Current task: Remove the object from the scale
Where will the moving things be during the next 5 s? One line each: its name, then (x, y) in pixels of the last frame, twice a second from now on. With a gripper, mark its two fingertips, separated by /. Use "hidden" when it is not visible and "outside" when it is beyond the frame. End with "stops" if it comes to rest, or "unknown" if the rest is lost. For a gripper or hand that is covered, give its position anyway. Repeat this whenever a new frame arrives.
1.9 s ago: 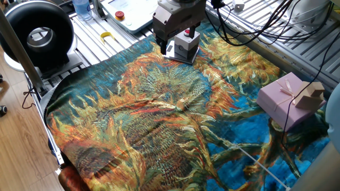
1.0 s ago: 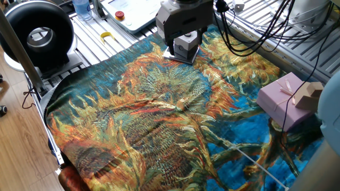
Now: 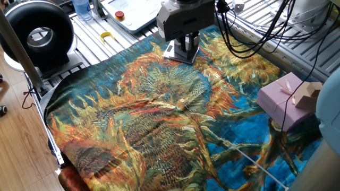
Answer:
gripper: (188, 50)/(191, 49) (188, 49)/(190, 49) (186, 47)/(188, 47) (186, 41)/(188, 41) (188, 31)/(190, 30) (194, 22)/(195, 21) (192, 15)/(193, 14) (188, 21)/(190, 20) (191, 27)/(193, 26) (191, 24)/(193, 23) (188, 21)/(190, 21)

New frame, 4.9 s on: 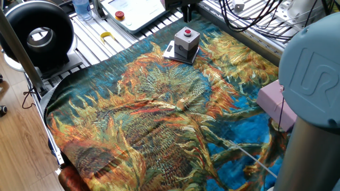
gripper: (188, 21)/(190, 21) (187, 22)/(189, 21) (184, 21)/(186, 21) (185, 18)/(187, 17) (187, 10)/(188, 9) (191, 2)/(192, 1) outside outside (185, 2)/(186, 1) (186, 4)/(188, 3) (190, 5)/(191, 4)

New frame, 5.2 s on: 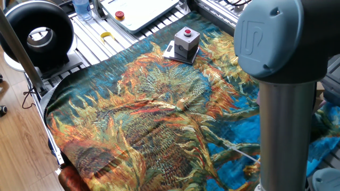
gripper: (190, 6)/(192, 5) (190, 6)/(192, 5) (189, 9)/(190, 8) (186, 14)/(187, 13) (184, 19)/(185, 19) (182, 22)/(184, 21) (177, 27)/(186, 22) (176, 30)/(188, 23) (175, 33)/(188, 22) (172, 35)/(187, 23) (174, 35)/(188, 25)

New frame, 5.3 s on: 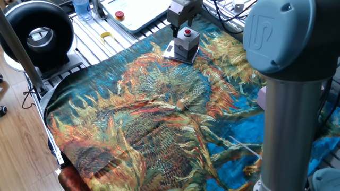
gripper: (175, 36)/(188, 27) (174, 41)/(191, 29) (175, 43)/(192, 31) (177, 46)/(193, 34) (176, 47)/(192, 35) (176, 47)/(189, 37) (180, 44)/(184, 41) (182, 42)/(183, 42) stops

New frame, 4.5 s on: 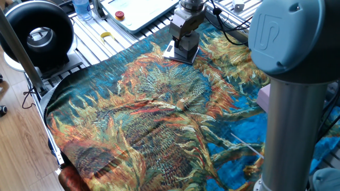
grey box with red push button: (188, 44) (188, 44) (188, 44) (188, 44) (188, 44) (188, 44) (188, 42) (187, 43) (184, 45) (177, 48) (170, 52)
gripper: (180, 44)/(186, 40) (182, 42)/(184, 42) (176, 47)/(190, 37) (182, 41)/(184, 41) (182, 40)/(183, 40) (183, 40)/(184, 40) (185, 39)/(186, 38) (184, 39)/(185, 38) (180, 40)/(182, 40) (174, 44)/(176, 43) (165, 49)/(166, 48)

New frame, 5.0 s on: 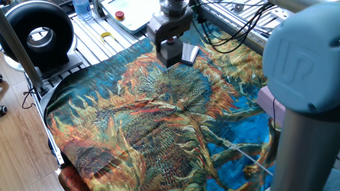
grey box with red push button: (170, 52) (160, 60) (152, 66) (151, 69) (151, 72) stops
gripper: (166, 48)/(168, 47) (156, 54)/(157, 53) (149, 59)/(151, 59) (147, 64)/(149, 63) (147, 66)/(148, 66) (147, 67)/(149, 66) (148, 66)/(150, 65) (148, 66)/(149, 66) (146, 67)/(149, 66) (141, 70)/(153, 64) (139, 70)/(154, 63)

